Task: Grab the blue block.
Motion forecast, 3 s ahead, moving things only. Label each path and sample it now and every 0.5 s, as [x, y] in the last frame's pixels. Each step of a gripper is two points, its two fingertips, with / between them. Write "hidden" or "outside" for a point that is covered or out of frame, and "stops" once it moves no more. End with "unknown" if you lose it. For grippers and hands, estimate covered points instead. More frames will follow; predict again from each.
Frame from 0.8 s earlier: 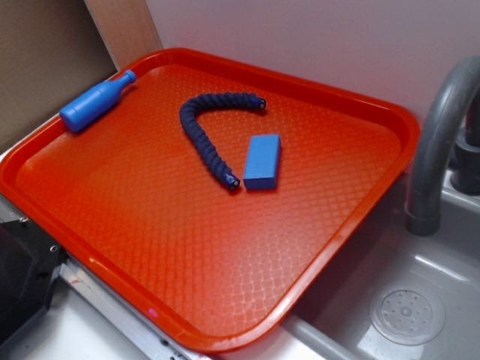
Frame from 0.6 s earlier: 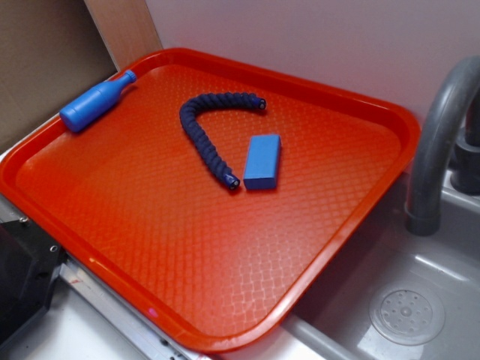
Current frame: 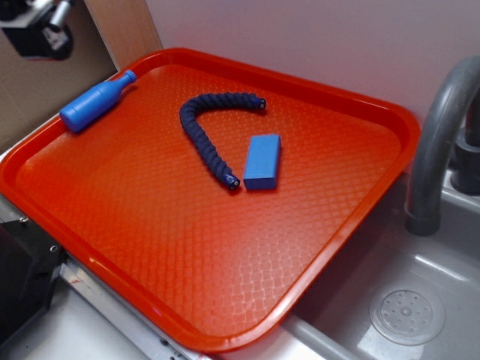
blue rectangular block: [263, 162] [263, 162] [263, 162] [266, 163] [272, 165] [226, 138] [146, 92]
black robot gripper: [0, 57]/[45, 55] [84, 69]/[155, 73] [182, 116]/[246, 124] [238, 145]/[295, 156] [257, 157]/[308, 168] [214, 126]/[263, 139] [139, 75]/[188, 93]

